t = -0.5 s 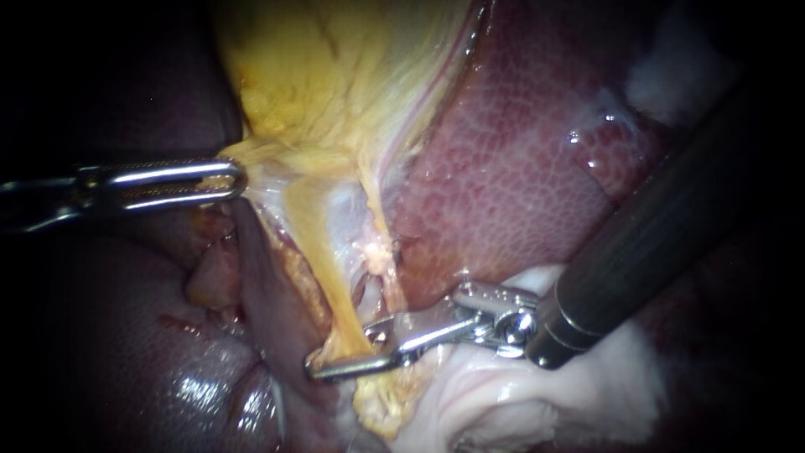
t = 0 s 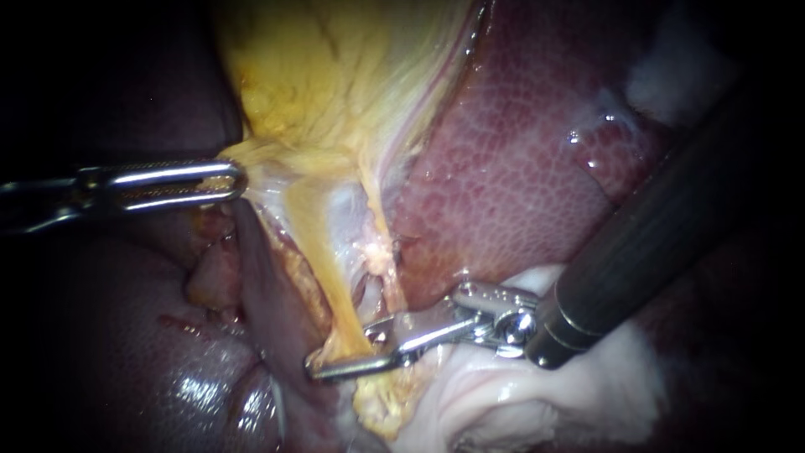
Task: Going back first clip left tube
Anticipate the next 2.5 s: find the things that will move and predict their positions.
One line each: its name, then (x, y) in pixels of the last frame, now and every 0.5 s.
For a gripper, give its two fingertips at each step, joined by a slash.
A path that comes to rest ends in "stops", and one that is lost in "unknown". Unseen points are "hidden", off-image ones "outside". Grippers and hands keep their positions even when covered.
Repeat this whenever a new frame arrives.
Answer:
yellow gallbladder with duct and artery: (348, 126) (351, 125) (351, 127) (355, 130) (369, 134) (384, 136)
pale surgical clip: (343, 359) (347, 326) (350, 340) (356, 348) (367, 353) (375, 356)
left gripper: (240, 170)/(243, 186) (244, 177)/(245, 194) (244, 181)/(245, 196) (254, 189)/(255, 205) (293, 204)/(294, 220) (337, 214)/(337, 230)
right gripper: (308, 360)/(312, 375) (322, 310)/(338, 365) (384, 290)/(400, 352) (454, 249)/(470, 319) (490, 227)/(508, 301) (489, 228)/(507, 301)

